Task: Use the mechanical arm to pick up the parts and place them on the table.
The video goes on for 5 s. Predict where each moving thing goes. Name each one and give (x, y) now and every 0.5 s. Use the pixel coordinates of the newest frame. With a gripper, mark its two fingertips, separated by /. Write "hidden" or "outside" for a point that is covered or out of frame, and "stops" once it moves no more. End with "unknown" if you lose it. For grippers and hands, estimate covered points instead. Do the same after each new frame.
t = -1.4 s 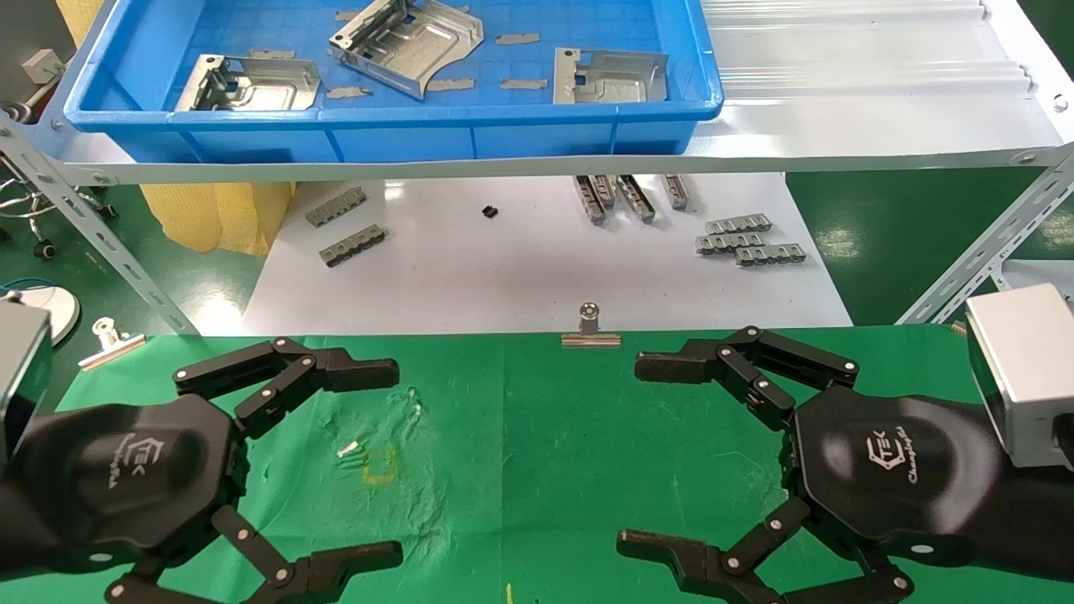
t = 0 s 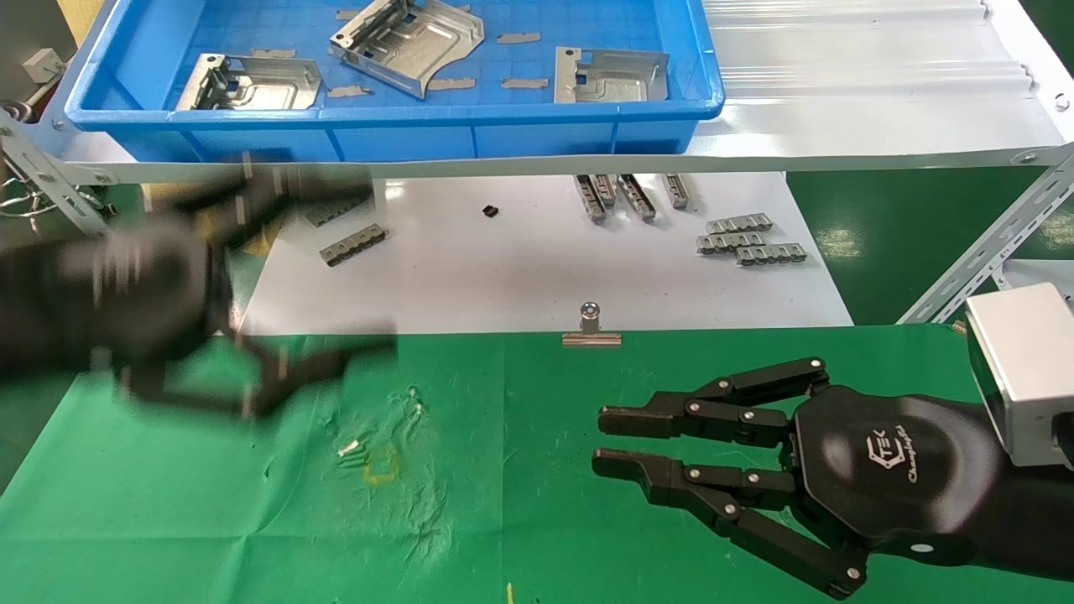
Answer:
stamped metal plate with curved cutout: (406, 42) (406, 42) (401, 34) (405, 34) (409, 35) (409, 35) (411, 35) (410, 39) (392, 8) (373, 22) (355, 49)
left gripper: (369, 188)/(394, 346) (369, 0)/(399, 7) (362, 18)/(406, 60) (379, 10)/(413, 38) (396, 2)/(420, 15) (406, 7)/(424, 17) (406, 7)/(421, 17) (397, 2)/(404, 12) outside outside outside
right gripper: (599, 419)/(594, 461) (597, 436)/(596, 446) (597, 433)/(597, 443) (609, 408)/(601, 480) (620, 383)/(605, 516) (630, 372)/(613, 534) (636, 367)/(618, 542) stops

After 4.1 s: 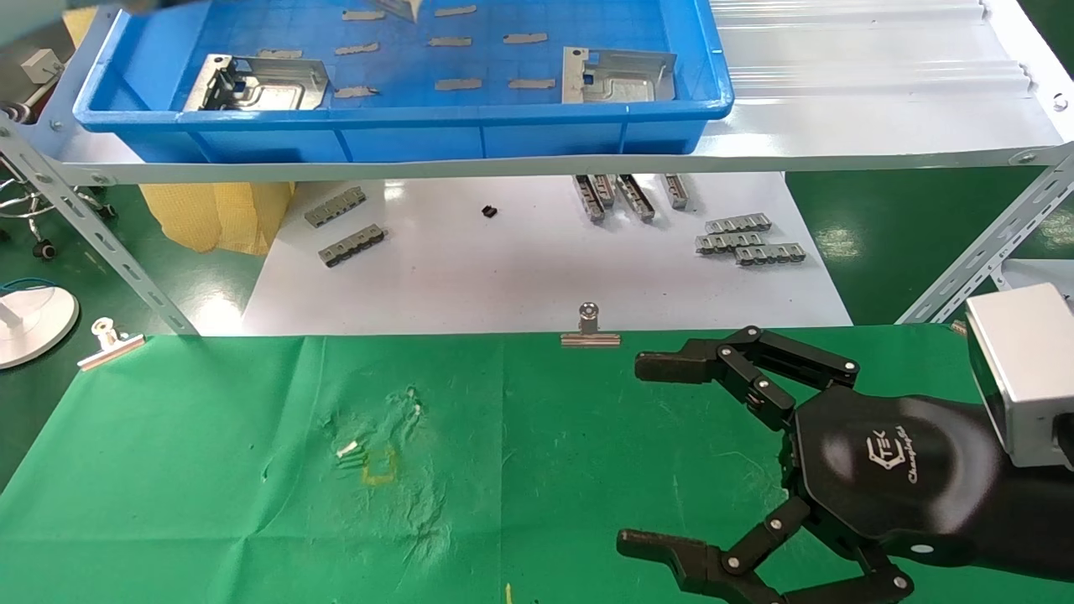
stamped metal plate with curved cutout: (388, 0) (370, 27) (351, 54) (334, 134) (318, 292) (336, 421) (358, 450) (370, 461) stops
left gripper: outside outside outside (351, 63)/(356, 71) (342, 221)/(352, 246) (369, 361)/(374, 384) (390, 392)/(395, 413) (392, 352)/(401, 391) (382, 293)/(399, 359) (371, 273)/(398, 364) (376, 277)/(404, 377)

